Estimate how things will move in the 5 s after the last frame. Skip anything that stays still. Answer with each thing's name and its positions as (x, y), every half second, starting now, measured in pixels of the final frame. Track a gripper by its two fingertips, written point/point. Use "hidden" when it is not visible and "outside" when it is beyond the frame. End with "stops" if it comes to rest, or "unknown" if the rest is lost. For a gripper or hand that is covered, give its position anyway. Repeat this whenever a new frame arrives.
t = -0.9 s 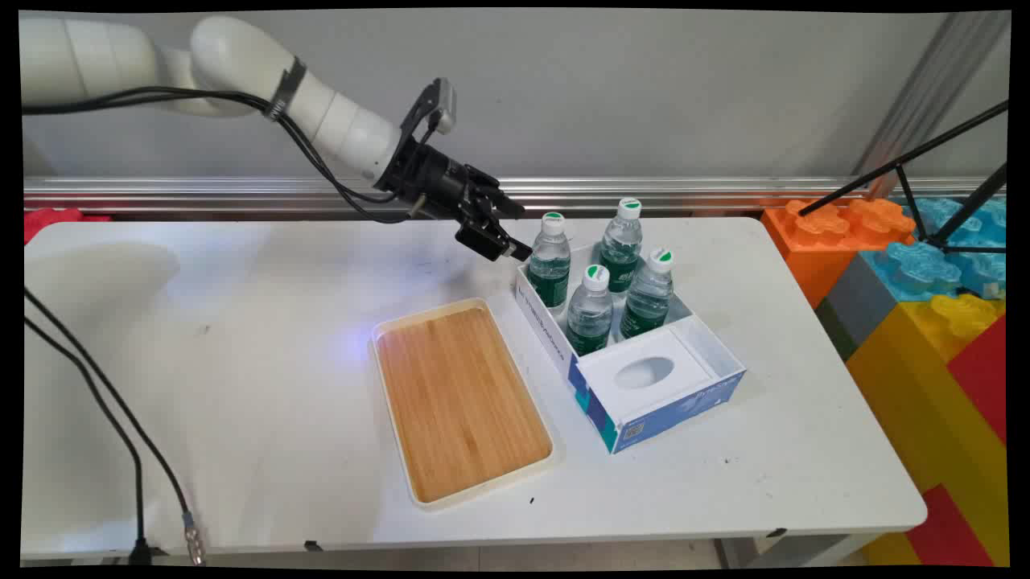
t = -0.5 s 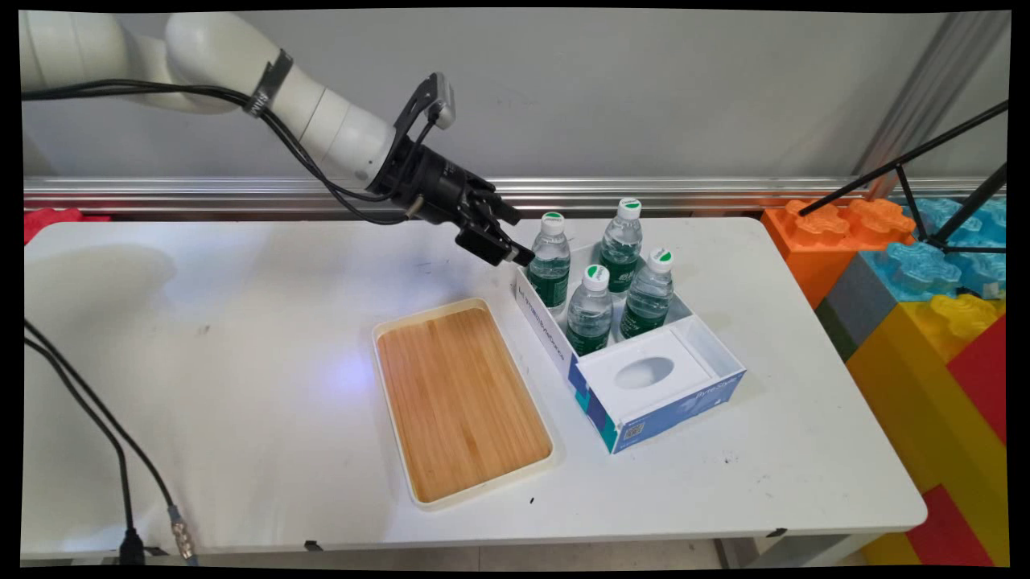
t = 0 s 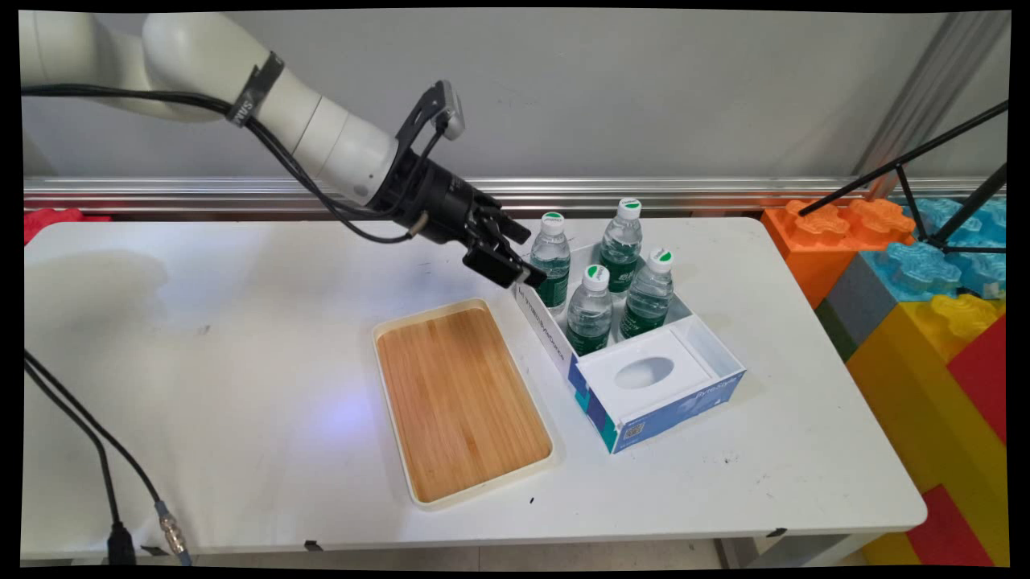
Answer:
water bottle with green label: (589, 315) (589, 315) (589, 315) (589, 315) (589, 315) (589, 313) (592, 303) (601, 274) (600, 246) (556, 249) (478, 264)
black robot gripper: (542, 278)/(528, 236) (550, 306)/(534, 261) (569, 317)/(548, 273) (588, 323)/(565, 279) (597, 324)/(575, 282) (604, 320)/(586, 286) (613, 304)/(598, 281) (623, 270)/(607, 248) (623, 236)/(607, 216) (578, 238)/(566, 213) (492, 259)/(486, 230)

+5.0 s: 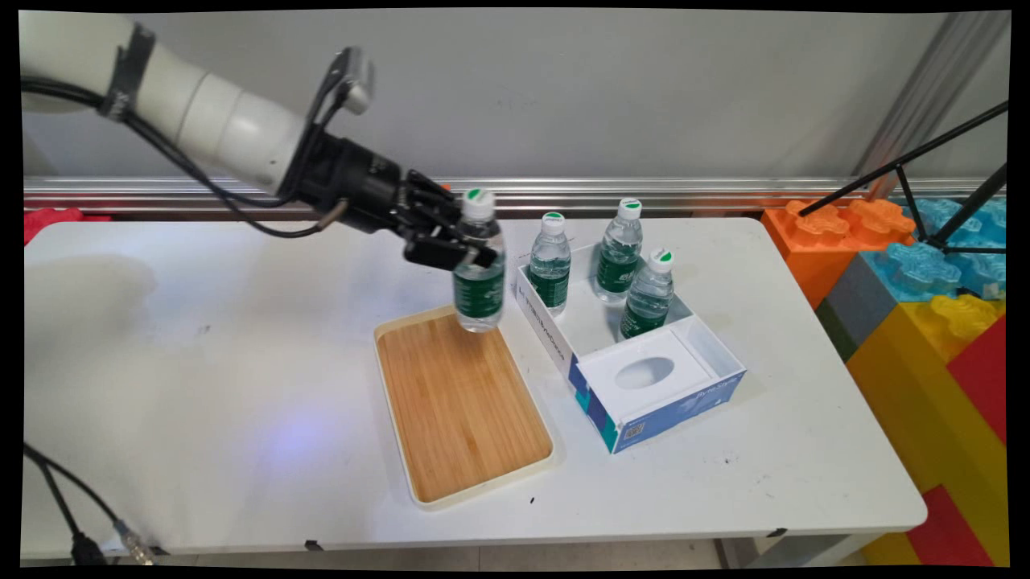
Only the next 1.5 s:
water bottle with green label: (478, 264) (461, 271) (457, 285) (459, 301)
black robot gripper: (492, 259)/(486, 230) (473, 267)/(467, 240) (468, 280)/(460, 252) (470, 293)/(460, 264)

